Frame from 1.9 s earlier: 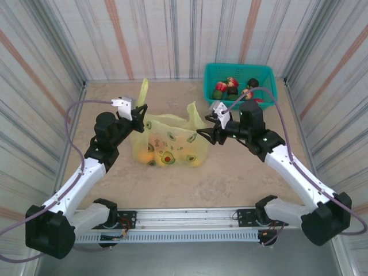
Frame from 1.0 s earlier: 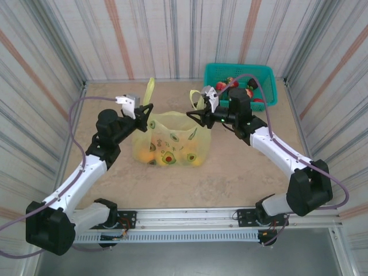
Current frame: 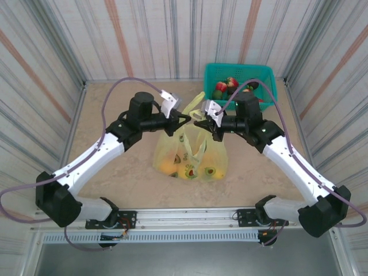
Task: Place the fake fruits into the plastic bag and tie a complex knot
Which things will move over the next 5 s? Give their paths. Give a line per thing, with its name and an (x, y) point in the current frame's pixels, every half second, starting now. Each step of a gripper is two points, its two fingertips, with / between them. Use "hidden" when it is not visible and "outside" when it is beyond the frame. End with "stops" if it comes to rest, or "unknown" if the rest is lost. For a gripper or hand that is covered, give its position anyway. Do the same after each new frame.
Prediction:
yellow plastic bag with fruits: (191, 150) (191, 151) (191, 148) (191, 148) (192, 152) (189, 151) (187, 151) (188, 149) (192, 146) (195, 144) (205, 147)
robot's left gripper: (190, 119)/(190, 119) (196, 121)/(196, 121) (196, 122)/(196, 122) (194, 125)/(194, 125) (197, 125)/(199, 129) (197, 127)/(197, 127) (194, 125)/(194, 126) (194, 124)/(194, 124) (195, 124)/(195, 124) (201, 115)/(201, 115) (202, 119)/(204, 125)
robot's right gripper: (195, 124)/(195, 124) (193, 126)/(193, 126) (195, 125)/(195, 125) (196, 126)/(196, 126) (196, 128)/(196, 127) (198, 132)/(199, 127) (198, 132)/(204, 120) (194, 127)/(199, 113) (190, 122)/(193, 115) (203, 113)/(203, 113) (207, 121)/(207, 121)

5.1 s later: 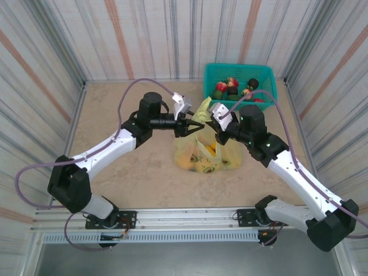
robot's left gripper: (201, 119)/(203, 126) (197, 115)/(201, 125) (201, 114)/(205, 123) (206, 118)/(206, 119) (206, 115)/(206, 115) (207, 116)/(209, 120) (206, 117)/(209, 125) (203, 120)/(205, 125) (204, 122)/(204, 122) (206, 123)/(206, 123) (205, 125)/(205, 125)
robot's right gripper: (206, 121)/(206, 121) (200, 125)/(200, 125) (198, 126)/(198, 126) (199, 126)/(199, 126) (205, 120)/(205, 119) (205, 124)/(205, 124) (204, 126)/(204, 126) (202, 128)/(202, 128) (203, 126)/(203, 125) (215, 111)/(226, 102) (207, 105)/(216, 102)

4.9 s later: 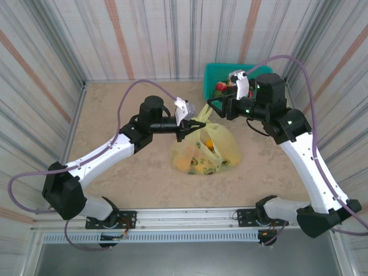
yellow plastic bag with fruits: (205, 147) (205, 147) (204, 147) (201, 151) stops
robot's left gripper: (205, 125)/(205, 125) (205, 125)/(205, 126) (204, 124)/(204, 124) (207, 124)/(207, 124) (201, 125)/(202, 125) (197, 122)/(199, 127) (193, 119)/(199, 132) (200, 121)/(202, 126) (201, 125)/(201, 125) stops
robot's right gripper: (209, 102)/(218, 99) (209, 107)/(210, 107) (213, 106)/(213, 106) (213, 138)/(213, 138) (200, 132)/(200, 132) (201, 136)/(201, 136) (200, 138)/(200, 138) (199, 138)/(199, 138) (208, 140)/(212, 136) (201, 135)/(205, 124) (196, 133)/(197, 127)

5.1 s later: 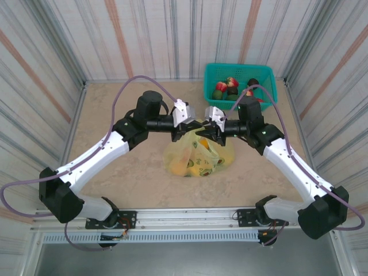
yellow plastic bag with fruits: (198, 151) (199, 148) (199, 140) (195, 144) (200, 147) (203, 149) (199, 149) (201, 159) stops
robot's left gripper: (201, 126)/(201, 126) (200, 121)/(201, 130) (173, 91)/(181, 106) (183, 94)/(190, 102) (200, 120)/(202, 131) (201, 115)/(204, 125) (202, 120)/(202, 120) (202, 131)/(202, 132) stops
robot's right gripper: (196, 133)/(197, 127) (199, 123)/(199, 123) (203, 113)/(203, 113) (200, 114)/(200, 113) (200, 115)/(200, 115) (199, 115)/(199, 115) (199, 114)/(199, 114) (199, 127)/(200, 125) (210, 134)/(215, 124) (204, 146)/(211, 137) (205, 137)/(205, 137)

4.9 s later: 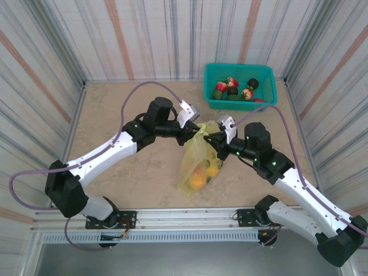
yellow plastic bag with fruits: (201, 158) (197, 159) (198, 159) (197, 155) (196, 155) (197, 156) (197, 156) (197, 156) (197, 157) (197, 156) (198, 148)
robot's left gripper: (203, 132)/(203, 132) (197, 133)/(197, 133) (195, 133)/(195, 133) (195, 133)/(195, 134) (195, 136)/(195, 136) (194, 135)/(195, 136) (194, 136)/(194, 136) (197, 138)/(198, 138) (197, 138)/(198, 138) (198, 134)/(198, 134) (196, 128)/(196, 128)
robot's right gripper: (205, 137)/(205, 137) (215, 135)/(215, 135) (215, 132)/(215, 132) (212, 127)/(213, 127) (208, 130)/(208, 130) (208, 130)/(208, 130) (209, 130)/(209, 130) (209, 128)/(209, 128) (208, 129)/(208, 129) (208, 128)/(209, 128) (217, 120)/(217, 120)

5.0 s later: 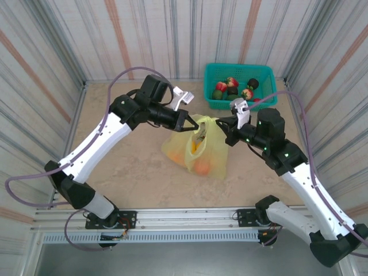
yellow plastic bag with fruits: (198, 148) (199, 160) (199, 161) (199, 161) (199, 161) (200, 161) (200, 161) (201, 159) (201, 159) (199, 155) (191, 140)
robot's left gripper: (196, 128)/(196, 128) (194, 153)/(194, 153) (190, 152)/(193, 151) (179, 147)/(182, 147) (180, 169)/(188, 172) (183, 165)/(194, 170) (176, 152)/(185, 158) (184, 153)/(196, 161) (194, 136)/(205, 140) (194, 126)/(194, 126) (180, 95)/(180, 95)
robot's right gripper: (217, 120)/(217, 120) (203, 138)/(203, 138) (197, 147)/(197, 147) (193, 150)/(193, 150) (193, 150)/(193, 150) (195, 151)/(195, 151) (198, 151)/(198, 151) (200, 144)/(200, 144) (200, 144)/(200, 144) (205, 133)/(205, 133) (219, 118)/(219, 118)

